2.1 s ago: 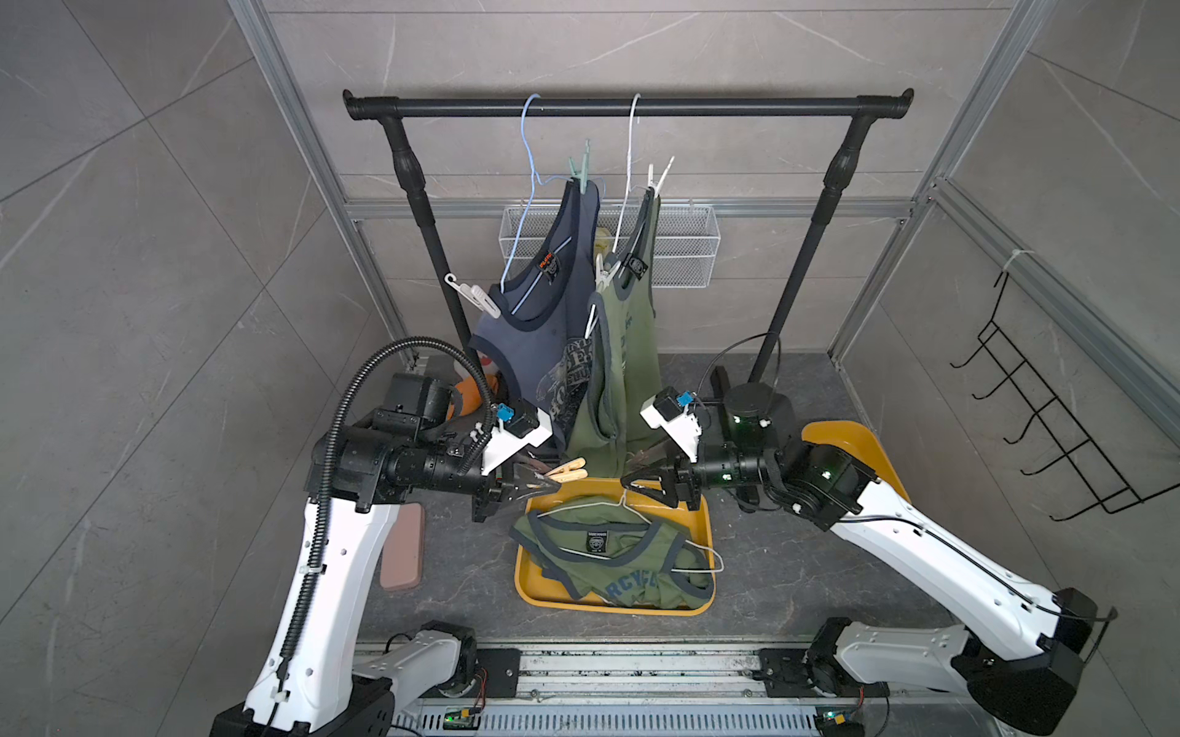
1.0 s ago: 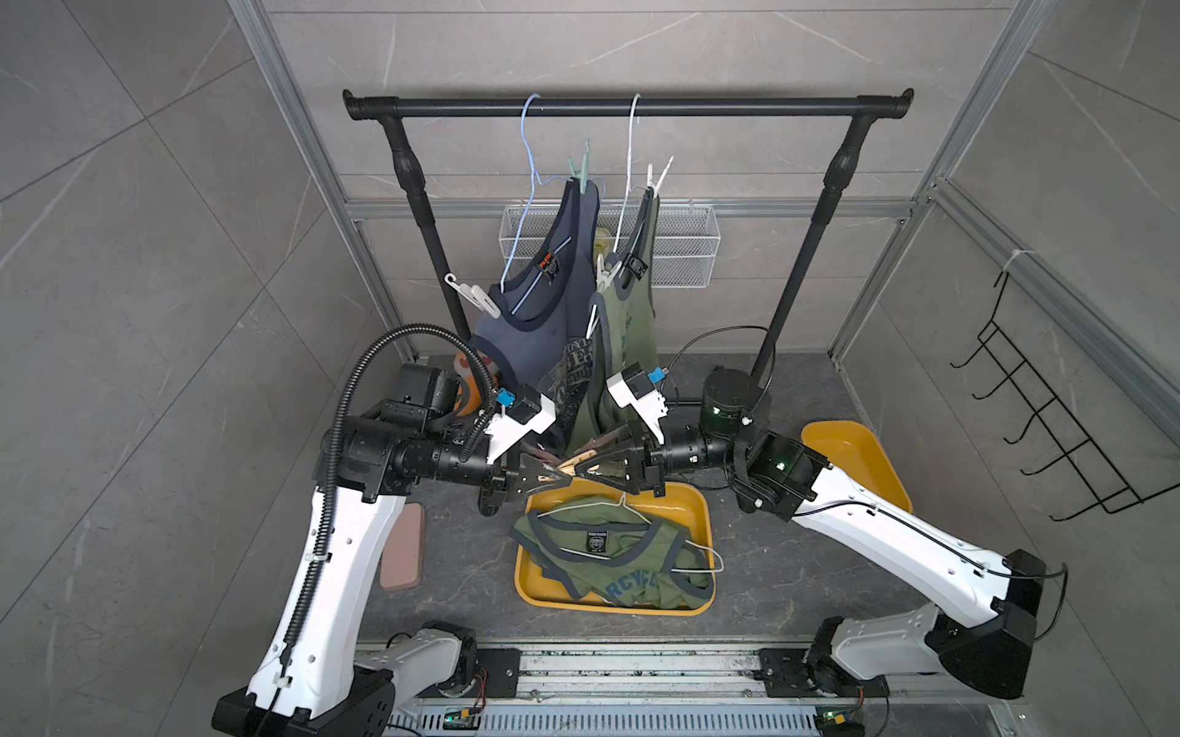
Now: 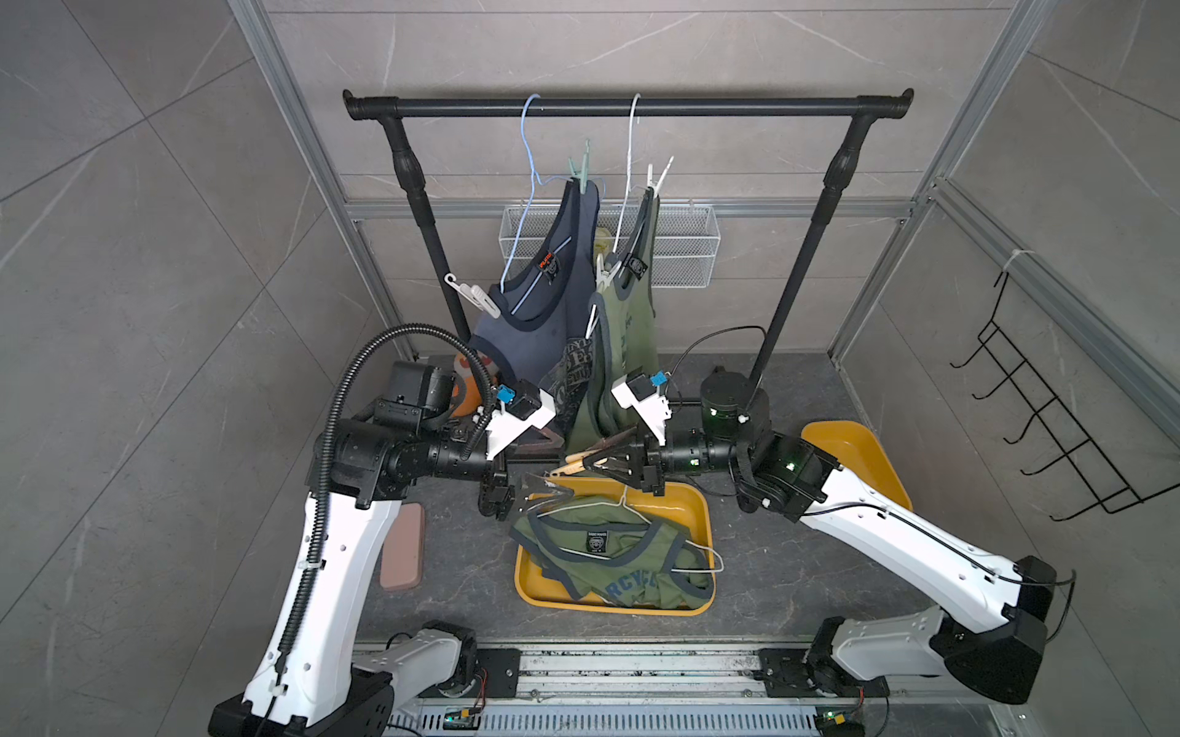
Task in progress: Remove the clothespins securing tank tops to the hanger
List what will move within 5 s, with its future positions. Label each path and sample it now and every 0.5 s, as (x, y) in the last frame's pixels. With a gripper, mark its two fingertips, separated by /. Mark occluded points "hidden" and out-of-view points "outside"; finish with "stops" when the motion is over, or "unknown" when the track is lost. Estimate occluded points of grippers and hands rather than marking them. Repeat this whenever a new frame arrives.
orange clothespin: (570, 464) (723, 426) hidden hidden (833, 485) (832, 479) hidden (832, 479) stops
robot's left gripper: (562, 443)/(571, 494) (545, 442)/(566, 487) (551, 471)/(568, 514) (552, 483)/(567, 527) (551, 487)/(566, 532) (549, 485)/(565, 530) (545, 486)/(561, 532) (543, 492)/(558, 538) stops
robot's right gripper: (586, 461)/(588, 454) (729, 423)/(736, 422) (834, 439)/(842, 444) (844, 469)/(851, 476) (838, 472)/(849, 484) (844, 437)/(853, 449) (669, 462)/(676, 462) (619, 503)/(628, 501) (610, 508)/(618, 505) (615, 513)/(622, 510) (622, 515)/(623, 514)

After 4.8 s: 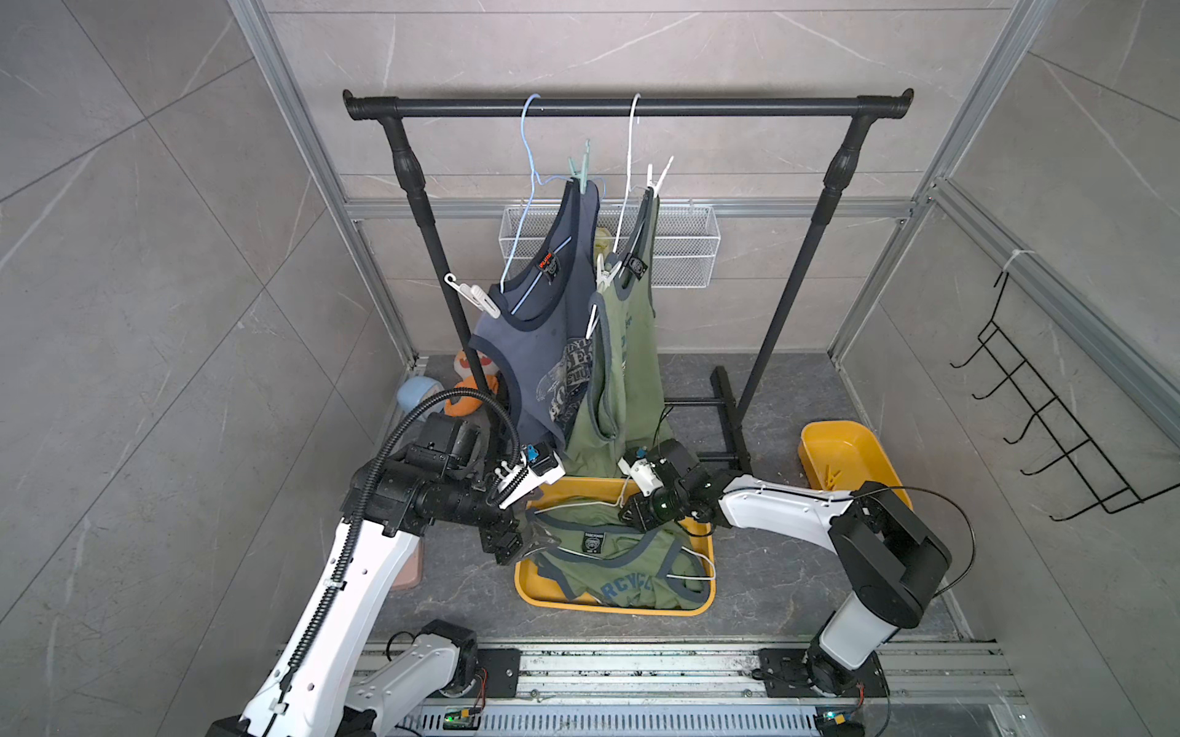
white wire hanger: (618, 534) (618, 520) (636, 518) (652, 516) (655, 514) (658, 516) (660, 518) (663, 517) (642, 499) (617, 479) (599, 467)
robot's left gripper: (542, 496)/(557, 543) (540, 488)/(559, 532) (506, 461)/(536, 480) (507, 462)/(539, 479) (533, 479)/(538, 483) (533, 476)/(535, 477) (528, 471)/(536, 475) (528, 470)/(529, 471) (529, 470)/(531, 471) (532, 491)/(537, 495) (527, 498)/(546, 522)
robot's right gripper: (620, 518)/(625, 516) (624, 502)/(625, 502) (639, 498)/(639, 497) (658, 496)/(658, 496) (660, 496)/(661, 495) (666, 495)/(666, 494) (668, 498)/(669, 498) (670, 500)/(670, 499) (663, 484)/(663, 484) (630, 463)/(631, 463) (619, 453)/(619, 453)

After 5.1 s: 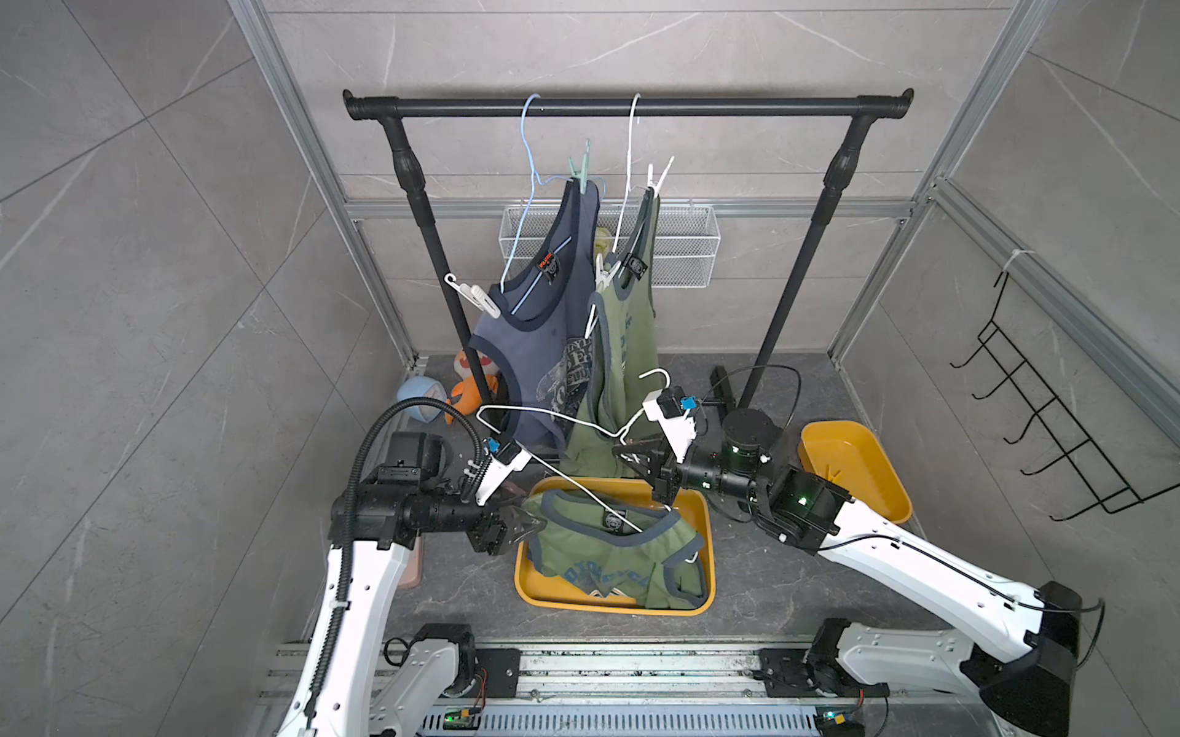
white wire hanger: (596, 464) (559, 455) (546, 444) (579, 450) (707, 438) (756, 395) (773, 429) (734, 509) (664, 505) (651, 496) (640, 496)
pale grey clothespin: (607, 273) (607, 273) (607, 273) (607, 273) (607, 273) (636, 276) (618, 275) stops
robot's left gripper: (524, 496)/(543, 524) (518, 499)/(538, 536) (517, 498)/(538, 536) (509, 486)/(532, 528) (509, 475)/(532, 510) (511, 475)/(534, 508) (519, 450)/(539, 485) (562, 429)/(572, 470) (577, 454)/(582, 494) (568, 492)/(569, 495) (558, 495)/(558, 498)
robot's right gripper: (613, 450)/(614, 450) (577, 440)/(578, 439) (558, 417)/(558, 416) (587, 442)/(587, 442) (719, 431)/(720, 430) (767, 368)/(769, 367) (766, 410)/(767, 410) (726, 488)/(726, 488) (660, 485)/(660, 484) (660, 494)/(664, 476) (701, 512)/(704, 500)

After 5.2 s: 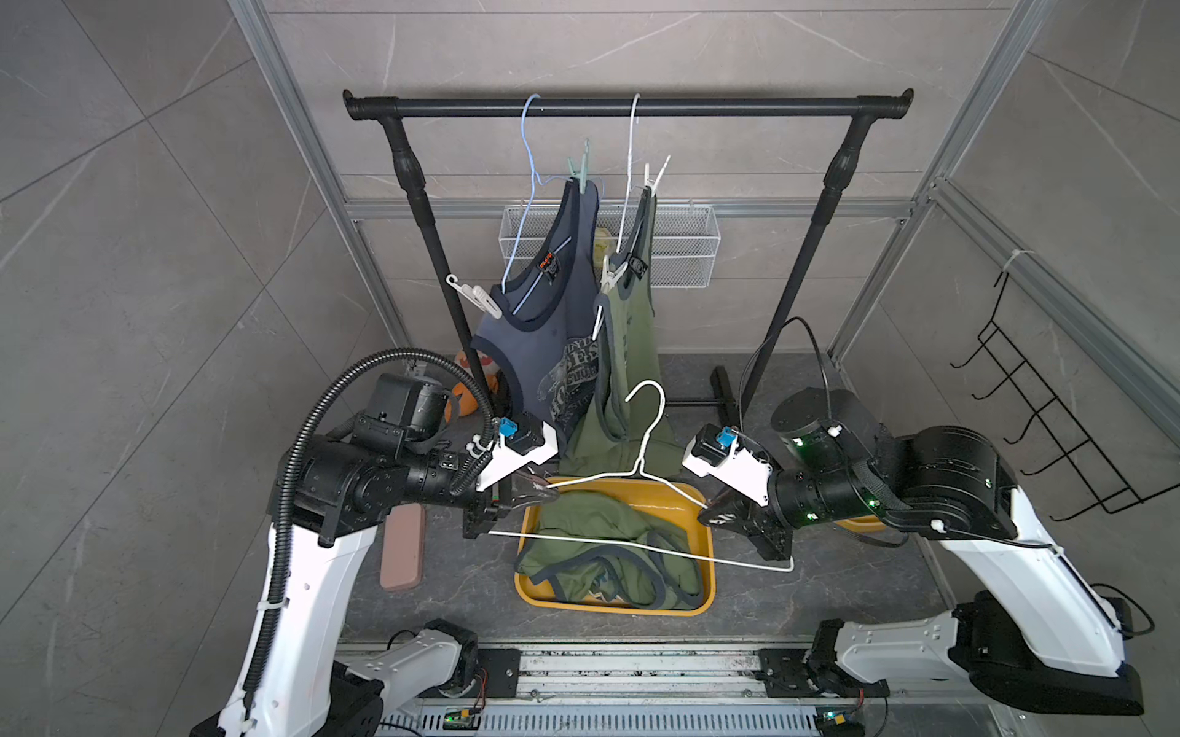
white wire hanger: (636, 499) (686, 489) (768, 429) (773, 310) (760, 220) (765, 183) (763, 181) (761, 188) (771, 219) (778, 232) (776, 232)
robot's left gripper: (556, 494)/(557, 497) (543, 442)/(558, 511) (526, 408)/(557, 467) (539, 423)/(570, 470) (538, 419)/(572, 460) (547, 409)/(579, 446) (558, 406)/(587, 442) (567, 415)/(590, 452) (547, 429)/(565, 480) (518, 427)/(546, 474) (515, 419)/(548, 469)
robot's right gripper: (702, 517)/(702, 516) (730, 516)/(730, 515) (818, 482)/(819, 482) (815, 372)/(816, 372) (761, 285)/(762, 285) (761, 245)/(762, 245) (770, 229)/(771, 229) (749, 244)/(778, 242) (766, 246)/(810, 243) (700, 267)/(727, 262) (588, 315)/(618, 303)

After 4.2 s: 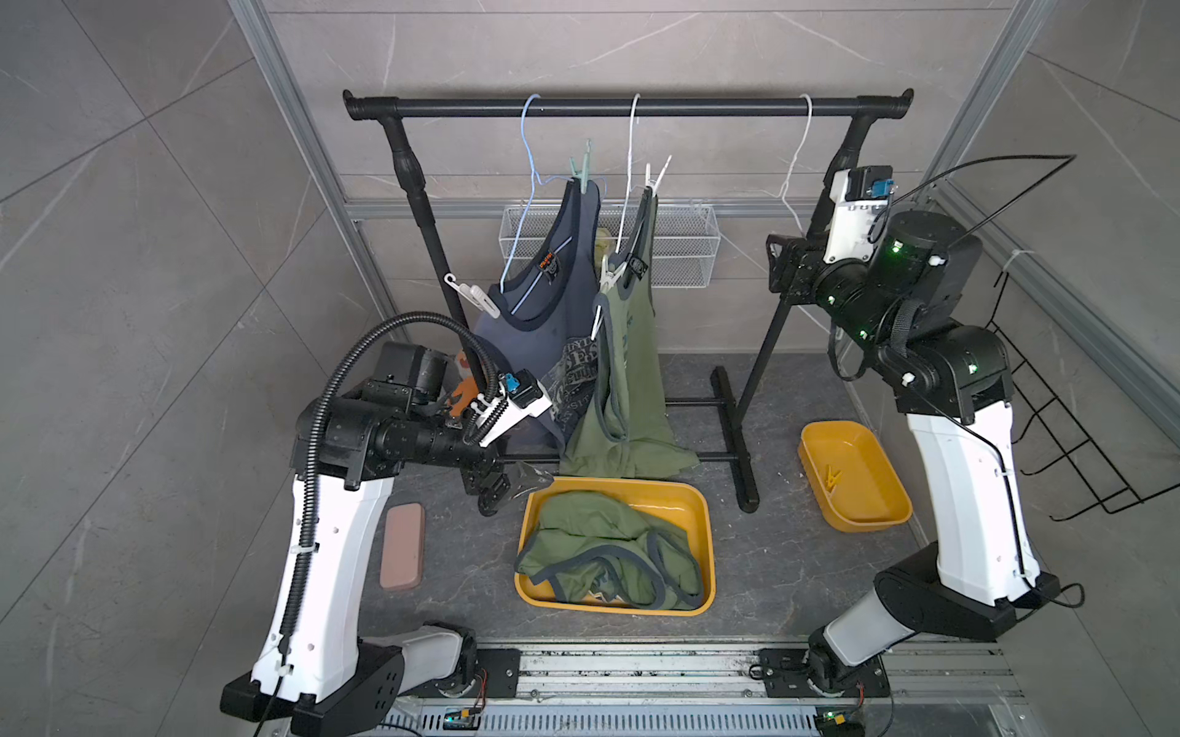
green tank top with grey trim: (629, 359) (629, 359) (629, 359) (630, 362) (630, 363) (626, 354) (625, 346) (626, 340) (635, 327) (643, 312) (642, 301)
white wire hanger: (623, 230) (623, 230) (623, 230) (629, 230) (635, 228) (626, 219) (618, 204) (613, 186) (626, 173) (638, 157) (641, 136)
pale grey clothespin: (612, 275) (611, 274) (609, 273) hidden hidden (660, 260) (666, 246) (674, 226) (697, 204) (722, 180) (736, 164)
white clothespin: (655, 177) (655, 177) (656, 177) (646, 174) (626, 168) (596, 163) (575, 156) (561, 150) (563, 156) (562, 158) (552, 145)
navy printed tank top: (546, 335) (546, 335) (546, 335) (547, 336) (550, 337) (555, 337) (559, 336) (563, 335) (562, 336) (563, 337) (575, 337)
robot's left gripper: (529, 429)/(550, 481) (515, 426)/(546, 475) (516, 421)/(548, 471) (514, 425)/(546, 477) (521, 421)/(551, 472) (522, 418)/(552, 469) (523, 417)/(552, 467) (523, 412)/(553, 461) stops
robot's right gripper: (768, 240)/(809, 238) (646, 299)/(672, 290) (575, 316)/(606, 307) (606, 318)/(625, 314) (631, 315)/(644, 313) (646, 308)/(649, 308) (653, 286)/(656, 286) (671, 265)/(673, 264) (693, 251)/(695, 251) (722, 225)/(724, 225) (724, 209)/(726, 209)

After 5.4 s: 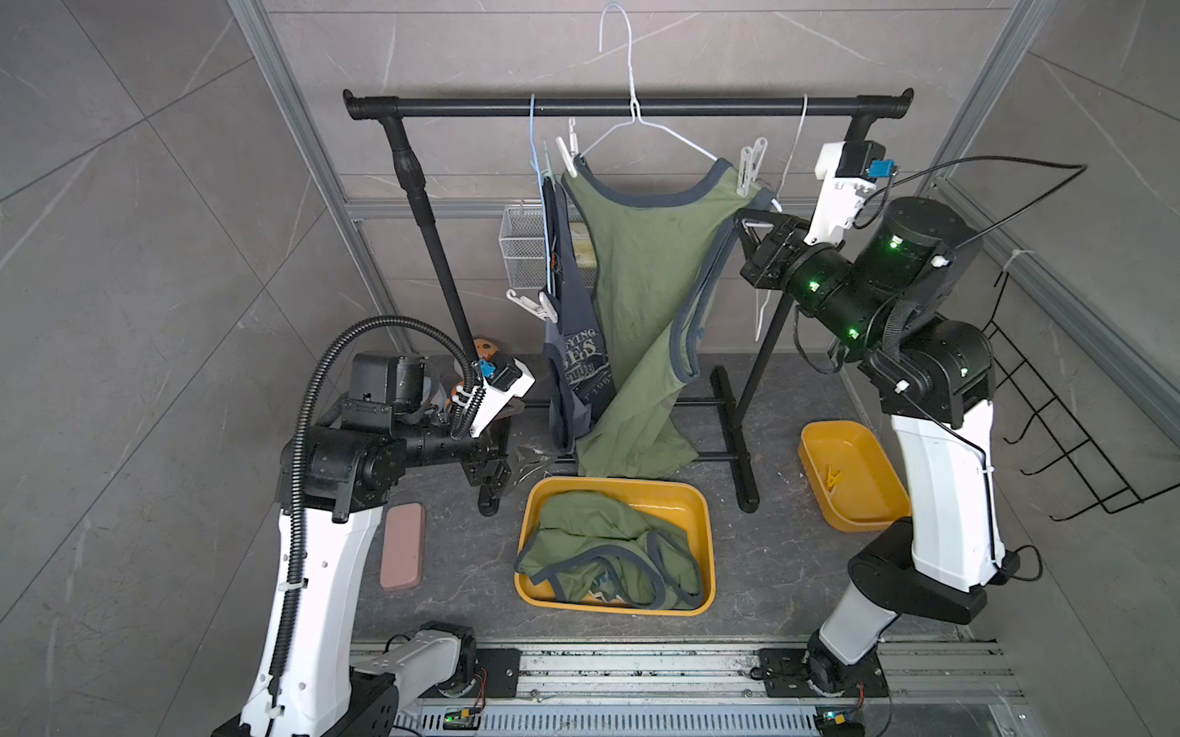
green tank top with grey trim: (653, 302) (678, 315) (723, 298) (722, 315) (721, 331) (703, 334) (678, 335) (660, 356) (662, 360) stops
white wire hanger: (655, 140) (677, 171) (743, 155) (744, 172) (745, 189) (718, 185) (675, 179) (636, 206) (640, 211) stops
pale grey clothespin: (750, 166) (774, 173) (850, 147) (860, 154) (870, 161) (842, 152) (788, 147) (726, 188) (730, 206) (721, 218) (719, 221)
white clothespin: (568, 151) (596, 201) (645, 195) (630, 217) (615, 238) (595, 239) (574, 233) (553, 249) (557, 242) stops
navy printed tank top: (575, 337) (551, 341) (553, 343) (557, 346) stops
robot's right gripper: (740, 214)/(741, 214) (767, 222)/(769, 223) (815, 203)/(816, 203) (815, 204)/(816, 204) (821, 213)/(822, 213) (818, 196)/(819, 195) (764, 195)/(765, 195) (726, 238)/(727, 238) (731, 254)/(738, 252) (716, 269)/(730, 263) (714, 275)/(733, 267)

